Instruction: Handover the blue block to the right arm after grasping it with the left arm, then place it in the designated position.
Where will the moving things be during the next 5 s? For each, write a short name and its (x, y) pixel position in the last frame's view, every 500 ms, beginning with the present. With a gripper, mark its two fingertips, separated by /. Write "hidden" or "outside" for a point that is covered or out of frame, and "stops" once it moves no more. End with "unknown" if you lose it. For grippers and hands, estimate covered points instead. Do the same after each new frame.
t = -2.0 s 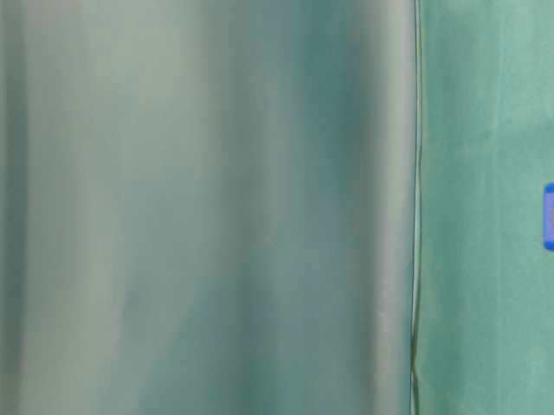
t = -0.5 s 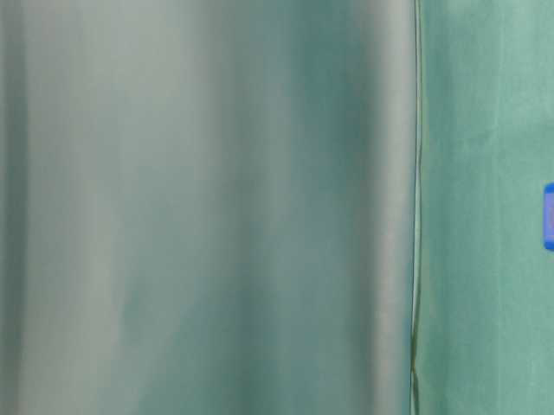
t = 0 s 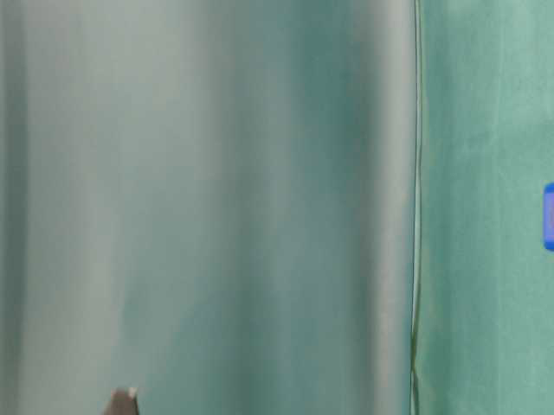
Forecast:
left gripper: (97, 413)/(126, 391) (109, 258)/(135, 247) (162, 220)/(176, 218) (242, 222)/(245, 219) (280, 234)/(278, 229) (280, 235)/(279, 230) (280, 235)/(279, 230) (299, 233)/(294, 227) (394, 224)/(370, 217) (509, 215)/(463, 213) (552, 212)/(516, 211)

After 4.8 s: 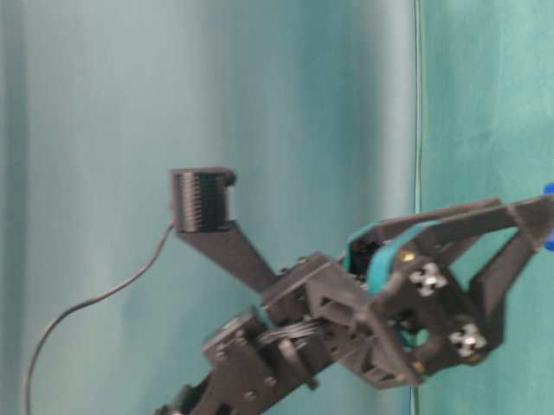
blue block: (550, 216) (549, 216) (548, 216) (544, 219) (430, 237) (228, 241) (171, 251) (139, 257) (139, 257) (139, 256) (133, 261)
left gripper: (552, 206)/(506, 209) (552, 220)/(530, 213) (552, 233)/(552, 216) (551, 235)/(550, 218) (478, 230)/(461, 228) (267, 230)/(262, 230) (207, 239)/(213, 238) (173, 244)/(185, 242) (173, 244)/(185, 242) (172, 243)/(185, 241) (163, 247)/(178, 245)

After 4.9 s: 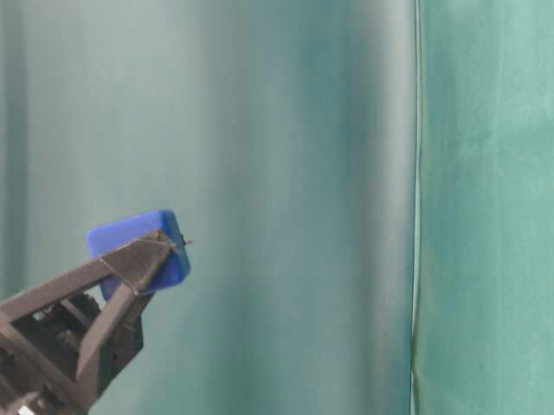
blue block: (138, 255) (113, 283) (88, 311) stops
left gripper: (171, 242)/(184, 240) (135, 265)/(156, 261) (98, 289)/(128, 282) stops
right gripper: outside outside outside outside outside outside outside outside outside (107, 96)/(0, 123) (120, 256)/(8, 281)

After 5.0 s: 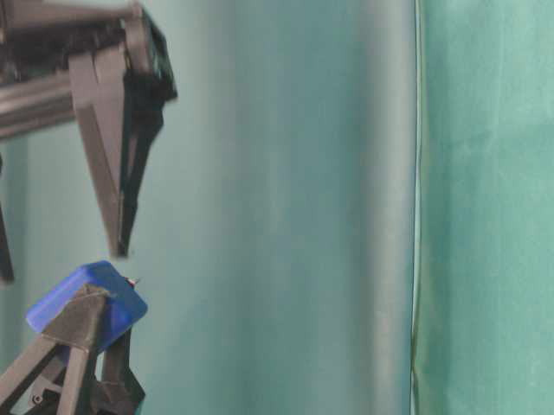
blue block: (87, 311) (89, 312) (91, 313) (92, 312) (93, 310) (90, 287) (88, 243) (102, 228) (121, 219) (118, 203) (100, 202)
left gripper: (97, 288)/(127, 282) (101, 288)/(130, 283) (104, 288)/(132, 283) (105, 290)/(134, 286) (103, 295)/(134, 290) (87, 340)/(123, 323) (85, 393)/(127, 361) (87, 399)/(131, 367) stops
right gripper: (119, 255)/(8, 281) (128, 283)/(19, 307) (136, 312)/(30, 332) (142, 328)/(37, 347) (143, 327)/(39, 346) (134, 297)/(44, 322) (131, 250)/(44, 275) (140, 236)/(59, 262) (154, 229)/(79, 256) (93, 234)/(77, 240) (55, 240)/(73, 225)

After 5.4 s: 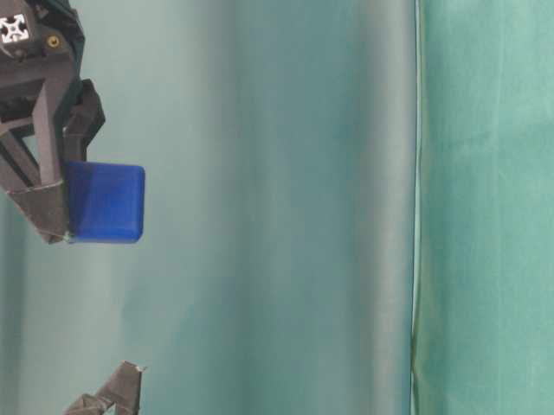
blue block: (100, 202) (101, 202) (103, 201) (107, 199) (117, 196) (198, 149) (208, 142) (337, 168) (436, 191) (489, 208) (540, 225)
right gripper: (55, 240)/(73, 225) (57, 240)/(74, 224) (59, 239)/(75, 224) (64, 238)/(79, 223) (77, 235)/(91, 220) (174, 195)/(179, 180) (184, 189)/(189, 175) (326, 219)/(321, 203) (436, 243)/(427, 226) (495, 259)/(491, 241) (552, 275)/(552, 256)

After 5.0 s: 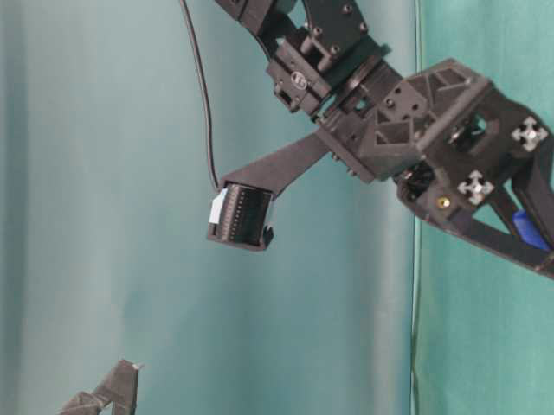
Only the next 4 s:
blue block: (540, 225) (540, 225) (540, 225) hidden (549, 182) stops
left gripper: (87, 395)/(131, 362) (87, 387)/(130, 356) (88, 379)/(129, 349) (88, 379)/(129, 349) (88, 379)/(129, 349) (86, 381)/(128, 350) (84, 383)/(127, 351) (82, 384)/(125, 353) (75, 387)/(119, 354)
right gripper: (552, 275)/(552, 256) (552, 275)/(552, 256) (552, 275)/(552, 256) (552, 277)/(546, 260) (546, 286)/(520, 265) (339, 244)/(338, 228) (167, 208)/(187, 195) (109, 186)/(136, 179) (89, 151)/(119, 150)

